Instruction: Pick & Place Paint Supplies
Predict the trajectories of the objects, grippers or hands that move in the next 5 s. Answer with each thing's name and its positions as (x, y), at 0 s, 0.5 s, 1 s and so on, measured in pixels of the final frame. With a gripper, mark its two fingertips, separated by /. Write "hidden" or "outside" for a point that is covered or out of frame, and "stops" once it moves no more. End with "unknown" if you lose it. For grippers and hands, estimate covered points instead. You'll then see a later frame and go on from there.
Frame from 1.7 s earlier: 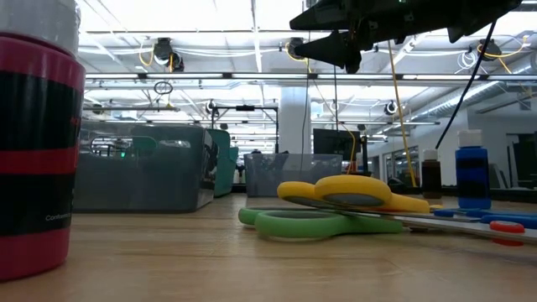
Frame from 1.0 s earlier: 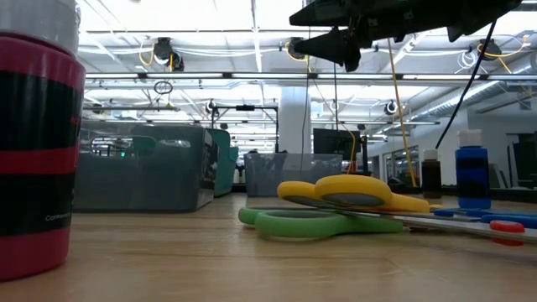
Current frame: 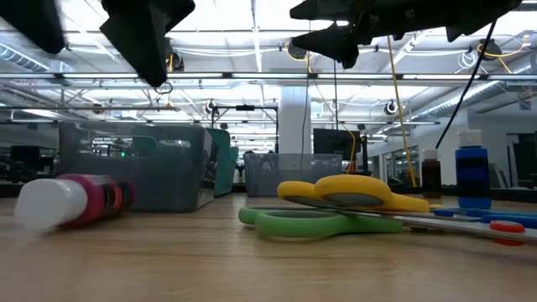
pink paint bottle with white cap: (76, 201) (67, 201) (59, 201) (58, 202) (84, 202) (92, 199) (100, 199) (106, 196) (98, 78) (124, 1) (178, 2)
dark gray plastic bin: (138, 167) (138, 167) (138, 167) (139, 167) (143, 167) (146, 167) stops
robot's left gripper: (157, 88)/(61, 61) (94, 153)/outside (146, 156)/(59, 182) (117, 211)/(8, 240) (161, 197)/(87, 201) (137, 173)/(44, 177) (109, 200)/(23, 219) (82, 208)/(29, 217) (91, 135)/(55, 131) outside outside
robot's right gripper: (288, 7)/(291, 34) (288, 6)/(291, 34) (288, 6)/(291, 34) (288, 7)/(291, 34) (288, 7)/(291, 34) (288, 8)/(291, 35) (288, 8)/(291, 35) (288, 8)/(291, 35) (299, 1)/(300, 30) outside/(316, 16) outside/(308, 13)

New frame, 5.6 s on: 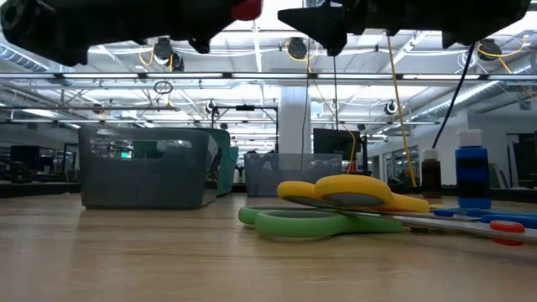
pink paint bottle with white cap: (244, 3) (253, 6) (262, 10) (265, 11) (265, 13) (265, 14) (265, 15) (272, 14) (289, 11) (303, 13) (301, 37)
robot's left gripper: outside (274, 15)/(273, 8) (274, 16)/(273, 9) (274, 18)/(273, 11) (274, 18)/(273, 11) (274, 21)/(273, 11) (274, 29)/(273, 16) (274, 30)/(273, 17) (274, 35)/(273, 22) (274, 35)/(273, 22) (272, 16)/outside
robot's right gripper: outside/(276, 7) outside outside/(265, 10) outside/(254, 6) outside/(257, 9) outside/(255, 3) outside/(255, 4) outside outside outside/(291, 3) (291, 36)/(291, 44)

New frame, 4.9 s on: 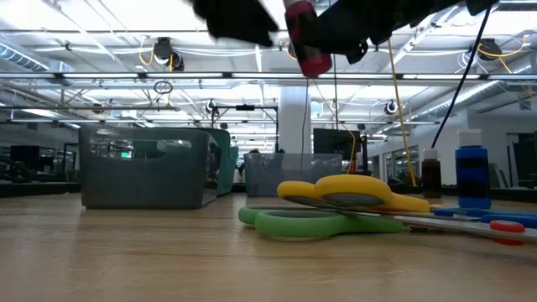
pink paint bottle with white cap: (305, 32) (283, 55) (282, 54) (277, 47) (268, 36) (259, 25) (214, 52) hidden hidden hidden hidden
robot's left gripper: (272, 44)/(275, 31) outside (272, 36)/(272, 16) (278, 36)/(276, 18) (278, 36)/(277, 26) (263, 15)/(261, 7) (213, 23)/(215, 19) (184, 102)/(188, 100) (166, 146)/(170, 145) (165, 153)/(169, 152) (167, 152)/(171, 151)
robot's right gripper: (295, 28)/(294, 37) (271, 54)/(273, 61) (270, 52)/(272, 58) (271, 54)/(273, 60) (271, 54)/(273, 61) (270, 46)/(274, 58) (276, 40)/(279, 55) (275, 36)/(278, 52) stops

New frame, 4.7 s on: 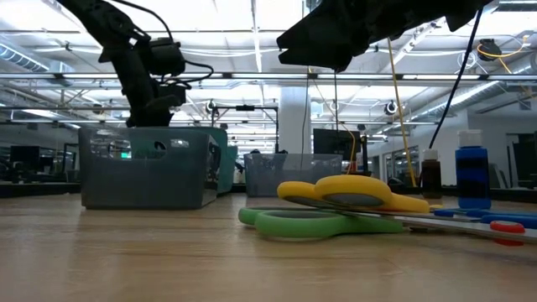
robot's left gripper: (166, 153)/(170, 152) (166, 152)/(171, 152) (172, 140)/(177, 139) (178, 80)/(179, 72) (155, 40)/(153, 27) (153, 46)/(144, 33) (157, 59)/(150, 47) (157, 58)/(150, 46) (158, 53)/(151, 40) stops
robot's right gripper: (274, 36)/(277, 52) (274, 36)/(277, 52) (275, 38)/(278, 54) (324, 24)/(323, 44) (371, 34)/(366, 55) (411, 6)/(396, 32) outside/(391, 17) (393, 60)/(391, 66) (426, 58)/(417, 69) (509, 129)/(492, 135) (500, 167)/(482, 168)

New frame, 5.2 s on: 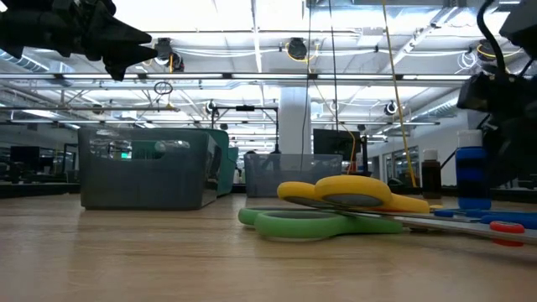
blue paint bottle with white cap: (472, 172) (472, 171) (435, 95) (389, 39) (320, 37) (288, 38) (292, 45) (287, 32) (282, 19) (283, 13) (284, 8)
robot's left gripper: (158, 53)/(152, 40) (158, 53)/(152, 40) (158, 53)/(152, 40) (160, 45)/(154, 29) (176, 18)/outside (210, 43)/(199, 23) (271, 73)/(262, 44) (289, 58)/(288, 35) (292, 40)/(291, 16) (292, 24)/(290, 13) (293, 22)/(293, 12)
robot's right gripper: (489, 176)/(472, 179) (470, 189)/(458, 190) (412, 102)/(407, 106) (371, 33)/(370, 40) (293, 24)/(294, 32) (259, 32)/(260, 43) (262, 38)/(262, 49) (257, 19)/(257, 31) (251, 0)/(252, 14) outside/(262, 5) outside/(317, 8)

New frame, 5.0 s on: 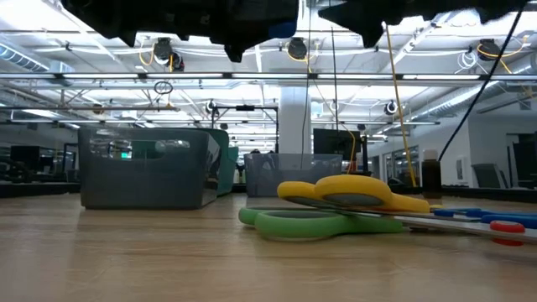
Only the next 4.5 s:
blue paint bottle with white cap: (284, 8) (285, 14) (286, 13) (286, 14) (285, 15) (285, 27) (284, 46) (284, 51) stops
robot's left gripper: (293, 22)/(293, 12) (294, 41)/(295, 33) (295, 33)/(296, 24) (295, 34)/(296, 25) (294, 39)/(295, 29) (263, 27)/(261, 4) (268, 10)/outside (281, 42)/(285, 24) (280, 41)/(281, 27) (280, 34)/(281, 26)
robot's right gripper: outside/(317, 8) outside/(304, 15) (282, 7)/(286, 29) (277, 6)/(280, 24) (275, 8)/(276, 17) (275, 11)/(276, 20) (274, 45)/(276, 53) (274, 50)/(276, 58) (274, 49)/(276, 56) (275, 53)/(278, 62)

